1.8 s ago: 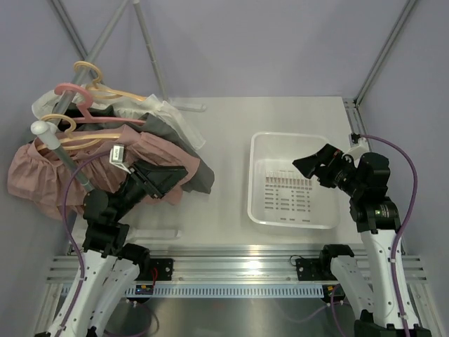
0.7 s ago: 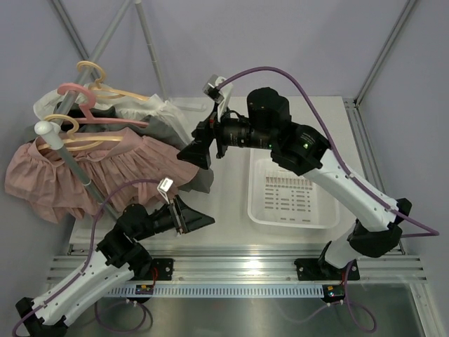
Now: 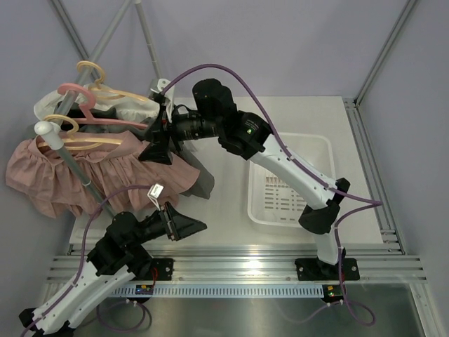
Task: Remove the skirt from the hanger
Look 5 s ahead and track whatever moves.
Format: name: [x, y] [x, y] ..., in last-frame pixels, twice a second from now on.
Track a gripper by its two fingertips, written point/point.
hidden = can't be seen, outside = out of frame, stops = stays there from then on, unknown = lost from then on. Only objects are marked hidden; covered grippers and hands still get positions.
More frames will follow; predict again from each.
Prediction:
pink ruffled skirt: [98, 173] [94, 174] [91, 173] [94, 170] [108, 164] [107, 161] [122, 164] [143, 167] [189, 192] [220, 203] [221, 204]
beige plastic hanger: [77, 140] [74, 142] [72, 143] [72, 140] [79, 129] [79, 119] [92, 125] [113, 131] [157, 155] [190, 165] [193, 164]
robot's left gripper: [203, 223]/[206, 224] [200, 225]/[203, 227] [199, 225]/[203, 227] [199, 224]/[203, 227] [196, 219]/[198, 227] [197, 219]/[197, 228] [187, 215]/[186, 228] [177, 201]/[181, 216] [173, 177]/[181, 189] [179, 154]/[194, 162] [186, 151]/[198, 156]
robot's right gripper: [139, 159]/[144, 138] [130, 168]/[134, 148] [126, 164]/[126, 160] [123, 163]/[124, 158] [129, 142]/[131, 139] [128, 132]/[128, 129] [144, 142]/[144, 140] [162, 141]/[162, 139] [204, 172]/[205, 169] [234, 184]/[235, 182] [235, 183]/[236, 181]

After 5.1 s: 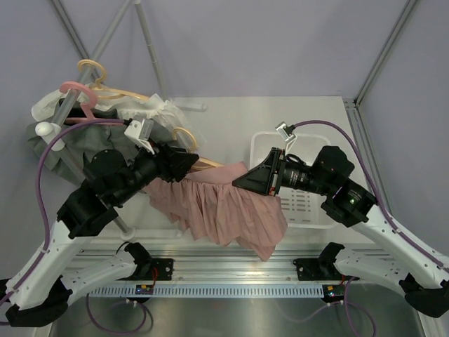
pink ruffled skirt: [219, 204] [219, 204] [221, 205] [223, 204] [227, 201] [213, 174] [207, 189] [201, 204] [202, 211] [203, 214] [202, 215]
beige plastic hanger: [192, 163] [192, 160] [198, 161] [199, 160] [201, 159] [190, 146] [194, 158] [189, 171] [190, 178] stops
robot's left gripper: [186, 150]/[198, 154] [196, 146]/[197, 147] [201, 148]/[202, 148] [202, 146]/[203, 146] [203, 147]/[205, 148] [188, 131]/[190, 132] [199, 145]/[200, 146] [189, 160]/[190, 160] [193, 167]/[194, 167] [195, 170]/[196, 170] [195, 170]/[196, 171]
robot's right gripper: [234, 181]/[235, 180] [233, 179]/[234, 178] [243, 188]/[252, 179] [268, 199]/[274, 194] [282, 196]/[286, 193] [322, 210]/[322, 210] [280, 181]/[297, 168] [265, 181]/[281, 162] [245, 176]/[256, 157] [244, 171]/[249, 161] [245, 169]/[245, 169]

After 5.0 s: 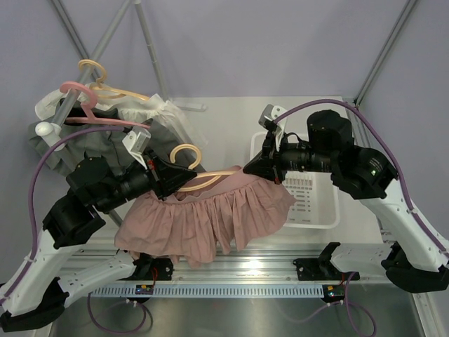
pink ruffled skirt: [202, 216] [199, 214] [199, 220] [194, 225] [186, 222] [196, 214] [220, 212] [217, 229] [256, 175] [307, 149] [295, 146]
beige plastic hanger: [192, 181] [191, 180] [191, 186] [186, 190] [186, 187] [195, 182] [213, 164] [227, 141] [186, 151] [200, 169] [209, 175]
robot's left gripper: [195, 170]/[196, 171] [188, 168]/[189, 169] [189, 176]/[190, 177] [177, 181]/[177, 182] [176, 172]/[177, 173] [176, 166]/[177, 167] [173, 161]/[174, 162] [189, 130]/[190, 131] [134, 148]/[134, 149] [155, 155]/[155, 156] [171, 158]/[172, 159]
robot's right gripper: [245, 168]/[245, 168] [262, 175]/[262, 175] [274, 159]/[274, 159] [277, 170]/[277, 170] [272, 177]/[272, 177] [285, 183]/[285, 183] [282, 189]/[282, 189] [255, 186]/[255, 186] [284, 110]/[284, 110] [313, 87]/[313, 87] [333, 78]/[333, 78]

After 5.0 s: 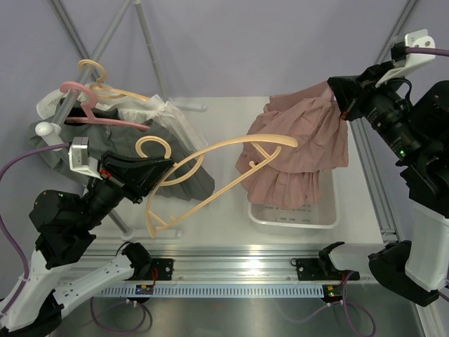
pink ruffled skirt: [295, 146] [310, 162] [306, 171] [292, 179] [291, 185] stops
beige plastic hanger: [209, 176] [210, 176] [211, 178] [219, 183] [219, 193] [212, 200] [213, 200] [216, 194] [253, 147] [236, 78] [179, 59]
robot's left gripper: [171, 158]/[172, 159] [172, 158]/[172, 159] [175, 159]/[176, 160] [186, 162]/[186, 163] [200, 173]/[201, 174] [198, 180]/[198, 181] [199, 180]/[199, 181] [199, 169]/[208, 189] [185, 171]/[195, 195] [191, 185]/[204, 202] [196, 197]/[209, 210]
robot's right gripper: [333, 78]/[333, 78] [352, 89]/[352, 89] [293, 107]/[293, 107] [313, 135]/[317, 135] [290, 144]/[316, 139] [279, 190]/[286, 173] [274, 203]/[276, 191] [272, 200]/[272, 195] [301, 180]/[304, 174] [285, 109]/[291, 103] [212, 71]/[217, 67]

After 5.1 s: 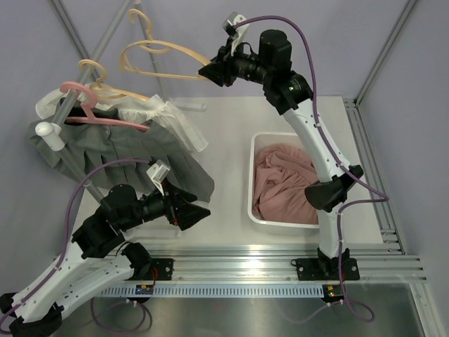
beige plastic hanger: [163, 56] [135, 63] [133, 68] [132, 73] [128, 74] stops
grey pleated skirt: [121, 154] [121, 154] [121, 154] [121, 154] [121, 154] [121, 154] [120, 156] [115, 162] [122, 151] [152, 169] [184, 180]
pink plastic hanger: [98, 118] [98, 118] [98, 118] [98, 118] [98, 118] [98, 118] [98, 119] [95, 124] [99, 112] [126, 132] [158, 144]
robot's left gripper: [197, 198]/[210, 210] [198, 201]/[209, 214] [197, 201]/[209, 214] [196, 202]/[207, 215] [191, 206]/[203, 216] [188, 209]/[201, 218] [188, 211]/[200, 220] [186, 211]/[198, 221] [186, 207]/[196, 218] [182, 181]/[189, 196] [150, 147]/[168, 158]
robot's right gripper: [200, 72]/[204, 67] [175, 78]/[178, 73] [170, 82]/[172, 77] [165, 89]/[177, 72] [162, 107]/[170, 81] [159, 143]/[163, 120] [149, 148]/[151, 138] [151, 144]/[152, 142] [155, 129]/[156, 128] [178, 150]/[179, 148] [210, 167]/[211, 166]

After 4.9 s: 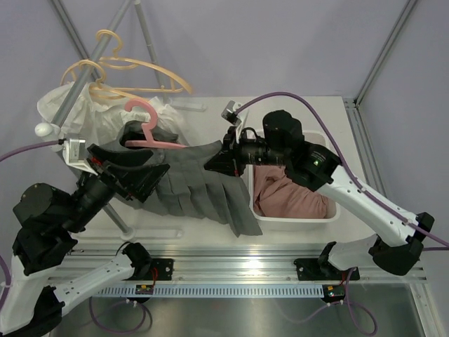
grey pleated skirt: [182, 179] [193, 189] [198, 198] [199, 200] [198, 200] [198, 199] [205, 201] [231, 202] [205, 206] [237, 168] [284, 140]
pink plastic hanger: [156, 143] [172, 151] [176, 158] [179, 164] [178, 165] [180, 166] [184, 167] [194, 178] [194, 188] [174, 207] [193, 205]
robot's left gripper: [152, 151]/[168, 163] [159, 145]/[179, 155] [170, 143]/[186, 149] [179, 147]/[183, 149] [177, 148]/[181, 149] [177, 148]/[181, 150] [177, 146]/[180, 147] [179, 145]/[182, 146] [191, 148]/[192, 150] [152, 161]/[152, 164] [185, 168]/[186, 170]
robot's right gripper: [206, 165]/[207, 163] [223, 176]/[224, 175] [226, 184]/[227, 182] [231, 201]/[239, 182] [244, 211]/[255, 193] [251, 212]/[254, 207] [263, 213]/[263, 213] [292, 219]/[292, 219] [231, 195]/[231, 195] [262, 100]/[262, 100] [324, 61]/[324, 61]

